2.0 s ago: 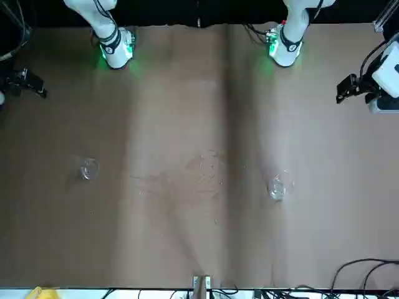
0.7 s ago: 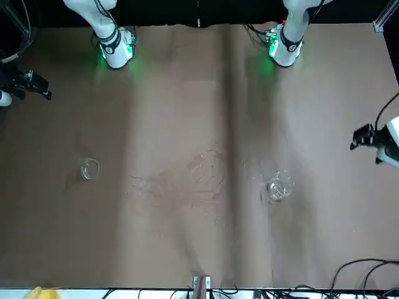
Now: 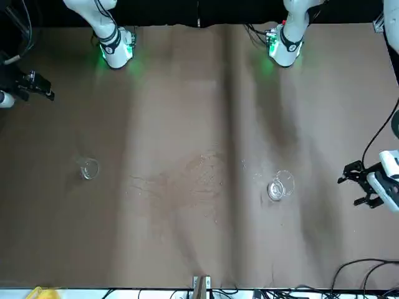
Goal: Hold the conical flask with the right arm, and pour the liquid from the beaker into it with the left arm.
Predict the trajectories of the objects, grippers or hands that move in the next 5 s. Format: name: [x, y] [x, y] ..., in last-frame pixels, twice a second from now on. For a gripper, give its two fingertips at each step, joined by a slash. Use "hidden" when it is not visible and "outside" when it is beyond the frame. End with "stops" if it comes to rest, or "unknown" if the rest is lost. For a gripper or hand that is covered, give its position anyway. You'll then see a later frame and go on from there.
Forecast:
clear glass beaker: [281, 186] [281, 186] [281, 186] [281, 186] [280, 186] [278, 187] [277, 189] [277, 191] [275, 193] stops
left gripper: [54, 95]/[53, 100] [60, 98]/[58, 104] [67, 115]/[65, 121] [70, 121]/[70, 127] [71, 129]/[71, 134] [68, 129]/[69, 137] [66, 129]/[65, 145] [63, 129]/[62, 152] [67, 133]/[64, 159] [75, 141]/[70, 165] [81, 145]/[77, 167]
right gripper: [338, 181]/[354, 204] [325, 190]/[339, 216] [307, 181]/[314, 207] [297, 178]/[303, 203] [289, 177]/[294, 202] [282, 178]/[287, 203] [278, 179]/[283, 204] [274, 180]/[279, 205] [272, 181]/[277, 206] [270, 182]/[275, 207] [269, 183]/[273, 208]

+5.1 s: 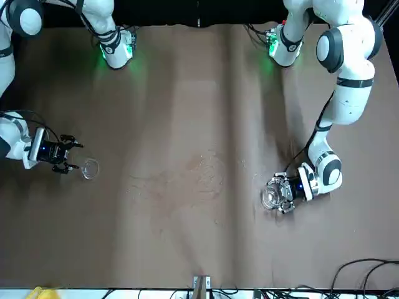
clear glass conical flask: [88, 168] [88, 167] [90, 165] [93, 166] [98, 173] [122, 185] [157, 190] [176, 189] [185, 185] [193, 182] [195, 181]
clear glass beaker: [274, 194] [273, 195] [275, 199] [273, 200] [255, 196] [237, 188] [224, 184] [218, 182] [215, 180] [212, 179] [210, 177]
left gripper: [83, 146]/[79, 168] [85, 149]/[81, 166] [85, 153]/[83, 163] [88, 154]/[86, 165] [94, 161]/[92, 172] [120, 175]/[118, 186] [157, 179]/[154, 191] [178, 178]/[175, 189] [187, 175]/[184, 186] [195, 172]/[192, 183] [197, 170]/[194, 182]
right gripper: [268, 183]/[272, 208] [268, 183]/[272, 209] [270, 186]/[274, 214] [265, 188]/[269, 217] [251, 182]/[253, 214] [233, 175]/[236, 206] [221, 170]/[224, 201] [216, 168]/[218, 198] [214, 167]/[216, 196] [211, 166]/[214, 194] [210, 165]/[213, 193]

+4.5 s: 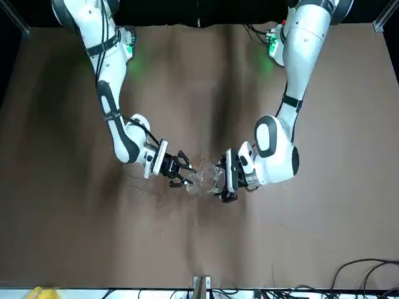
clear glass beaker: [212, 179] [210, 177] [209, 175] [208, 174] stops
right gripper: [211, 166]/[214, 194] [210, 165]/[212, 193] [209, 164]/[211, 191] [209, 162]/[210, 190] [208, 162]/[210, 189] [207, 162]/[210, 189] [207, 161]/[209, 188] stops

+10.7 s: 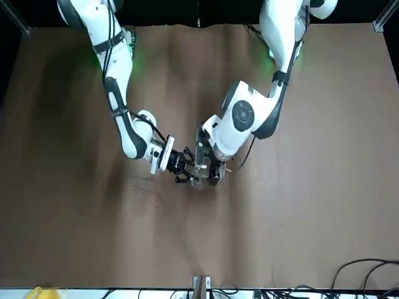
clear glass conical flask: [198, 178] [194, 181] [185, 187] [161, 196] [131, 190] [95, 180] [92, 177] stops
clear glass beaker: [209, 169] [216, 175] [233, 180] [271, 185] [280, 190] [277, 191] [282, 192] [287, 192] stops
left gripper: [200, 167]/[198, 179] [197, 171]/[194, 183] [188, 177]/[184, 188] [163, 186]/[158, 196] [130, 179]/[126, 189] [93, 168]/[88, 179] [89, 165]/[84, 177] [86, 163]/[81, 176] [80, 162]/[71, 183] [63, 160]/[55, 184] [56, 156]/[49, 181]
right gripper: [206, 157]/[210, 183] [215, 161]/[217, 190] [232, 165]/[232, 197] [267, 171]/[266, 204] [275, 175]/[274, 206] [272, 178]/[274, 202] [278, 178]/[280, 203] [283, 179]/[287, 204] [285, 179]/[289, 204] stops

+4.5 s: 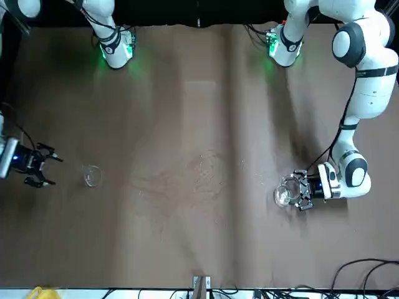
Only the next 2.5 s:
left gripper: [63, 161]/[56, 184] [57, 157]/[50, 181] [57, 151]/[53, 170] [59, 145]/[56, 158] [60, 140]/[60, 146] [55, 124]/[55, 130]
right gripper: [285, 178]/[289, 204] [287, 179]/[290, 204] [295, 177]/[302, 202] [304, 175]/[314, 199] [313, 173]/[326, 197] [313, 159]/[316, 168]

